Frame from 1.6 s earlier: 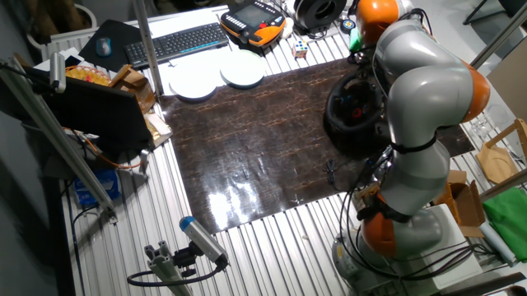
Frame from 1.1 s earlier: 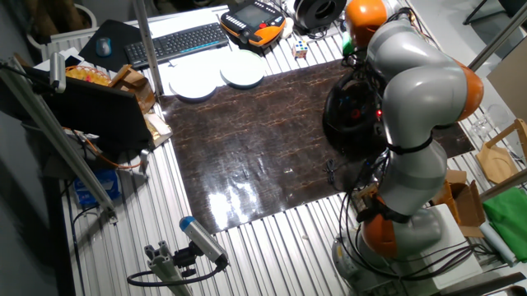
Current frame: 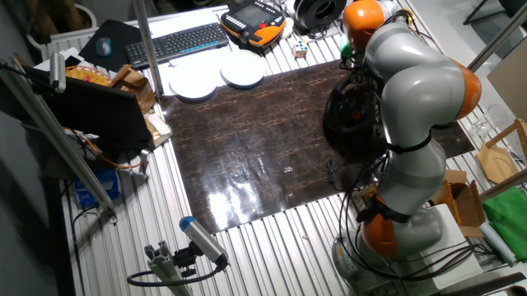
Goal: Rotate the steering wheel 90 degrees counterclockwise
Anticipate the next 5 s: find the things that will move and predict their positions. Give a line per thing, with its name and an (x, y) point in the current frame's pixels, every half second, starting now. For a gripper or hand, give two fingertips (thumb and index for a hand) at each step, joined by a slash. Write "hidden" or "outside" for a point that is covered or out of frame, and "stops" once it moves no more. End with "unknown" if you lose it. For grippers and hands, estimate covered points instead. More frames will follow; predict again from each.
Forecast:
gripper: (356, 72)/(355, 80) (354, 72)/(354, 79) (353, 73)/(353, 80) (353, 73)/(352, 81) (354, 67)/(352, 84) (363, 60)/(359, 81) (372, 57)/(366, 76) (377, 59)/(369, 75) (381, 63)/(372, 76) (383, 66)/(374, 76) (383, 68)/(374, 77)

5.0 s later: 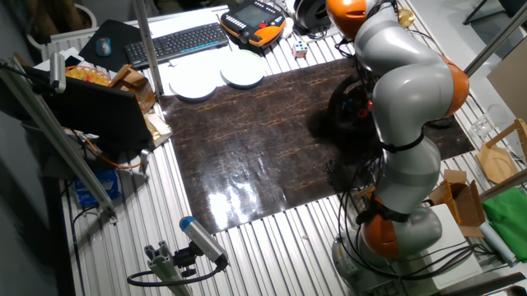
gripper: (383, 68)/(374, 77) (382, 70)/(375, 77) (379, 71)/(374, 77) (376, 72)/(372, 77) (372, 72)/(368, 78) (370, 73)/(367, 79) (368, 73)/(366, 80) (366, 74)/(364, 80) (363, 74)/(362, 80) (361, 75)/(360, 82) (359, 76)/(358, 82)

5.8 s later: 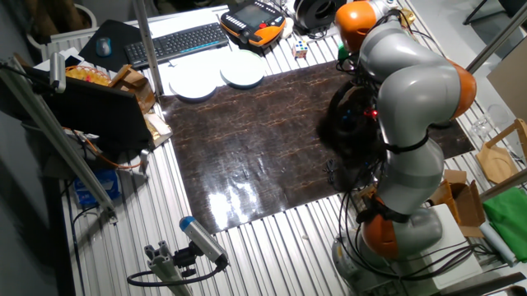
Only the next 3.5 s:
human hand: outside outside outside outside outside outside (207, 2)/(210, 6) (192, 15)/(191, 23)
gripper: (359, 77)/(358, 83) (359, 74)/(358, 86) (361, 69)/(359, 85) (362, 63)/(361, 79) (358, 66)/(356, 75) (355, 73)/(355, 73) (353, 77)/(353, 77) (353, 78)/(353, 78)

